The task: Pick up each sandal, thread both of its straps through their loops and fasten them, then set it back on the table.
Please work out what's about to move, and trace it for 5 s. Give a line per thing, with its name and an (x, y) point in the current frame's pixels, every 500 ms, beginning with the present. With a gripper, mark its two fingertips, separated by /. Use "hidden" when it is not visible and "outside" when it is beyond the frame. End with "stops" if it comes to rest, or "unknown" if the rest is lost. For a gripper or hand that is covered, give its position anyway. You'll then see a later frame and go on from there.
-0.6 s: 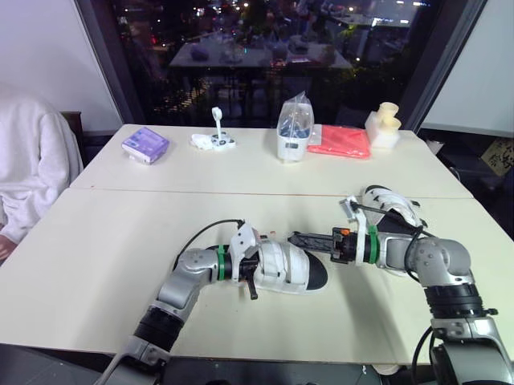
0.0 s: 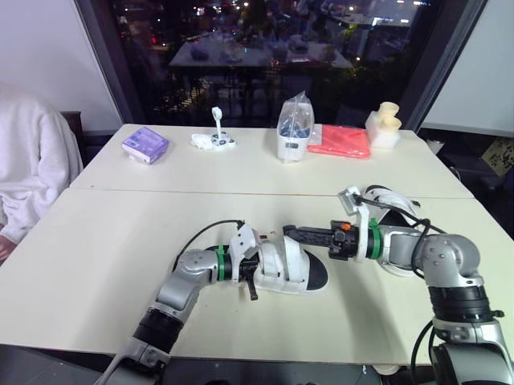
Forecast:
white sandal with black sole: (265, 268) (264, 265) (263, 263) (262, 261) (259, 262) (257, 265) (254, 269) (258, 271) (261, 266) (246, 261) (232, 255)
left gripper: (291, 264)/(291, 270) (291, 263)/(291, 269) (291, 262)/(291, 268) (291, 262)/(291, 268) (289, 263)/(289, 269) (287, 264)/(287, 270) (284, 267)/(284, 273) (287, 269)/(287, 275) (289, 263)/(290, 269) (271, 258)/(272, 264) (253, 253)/(254, 260)
right gripper: (284, 229)/(285, 233) (286, 223)/(287, 227) (288, 217)/(289, 221) (283, 214)/(285, 218) (277, 217)/(279, 222) (272, 229)/(273, 233) (276, 230)/(267, 243) (279, 215)/(264, 236) (306, 199)/(286, 216) (314, 194)/(291, 208) (314, 195)/(291, 209)

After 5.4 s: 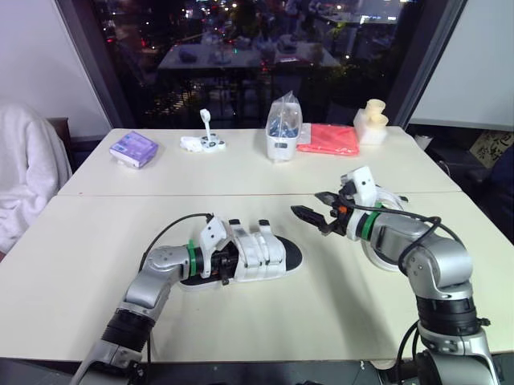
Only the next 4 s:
white sandal with black sole: (240, 257) (239, 257) (239, 257) (239, 257) (244, 252) (219, 213) (217, 213) stops
left gripper: (260, 252)/(261, 258) (246, 252)/(247, 260) (230, 223)/(237, 255) (263, 223)/(264, 260) (274, 231)/(273, 253) (212, 176)/(237, 186) (207, 178)/(234, 190) (203, 181)/(231, 195) (200, 182)/(230, 197)

